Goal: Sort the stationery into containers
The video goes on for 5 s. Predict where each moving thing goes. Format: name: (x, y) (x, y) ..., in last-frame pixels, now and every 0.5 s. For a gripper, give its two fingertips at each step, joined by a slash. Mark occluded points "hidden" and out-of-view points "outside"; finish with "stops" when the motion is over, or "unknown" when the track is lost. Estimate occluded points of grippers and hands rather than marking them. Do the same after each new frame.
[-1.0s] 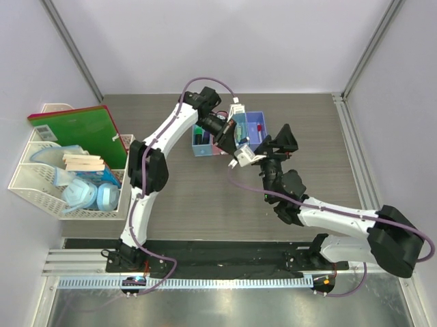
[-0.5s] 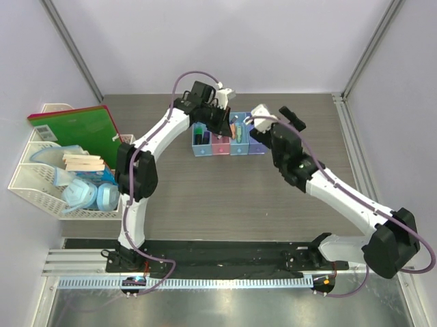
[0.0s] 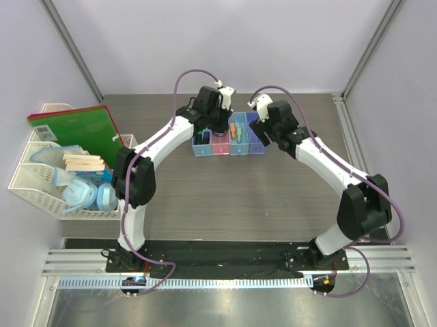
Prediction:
robot's left gripper: (227, 128)/(228, 128) (228, 125)/(229, 125) (226, 124)/(226, 124) (230, 121)/(231, 121) (239, 123)/(240, 123) (253, 127)/(253, 127) (254, 123)/(259, 123) (252, 120)/(258, 120) (192, 100)/(213, 106) (147, 155)/(170, 161) (136, 148)/(160, 156)
robot's right gripper: (266, 134)/(285, 121) (262, 134)/(280, 123) (257, 136)/(274, 124) (257, 139)/(273, 127) (267, 134)/(284, 123) (277, 132)/(296, 121) (277, 134)/(297, 123) (278, 134)/(297, 122) (274, 135)/(293, 124) (274, 134)/(295, 124) (287, 144)/(311, 134)

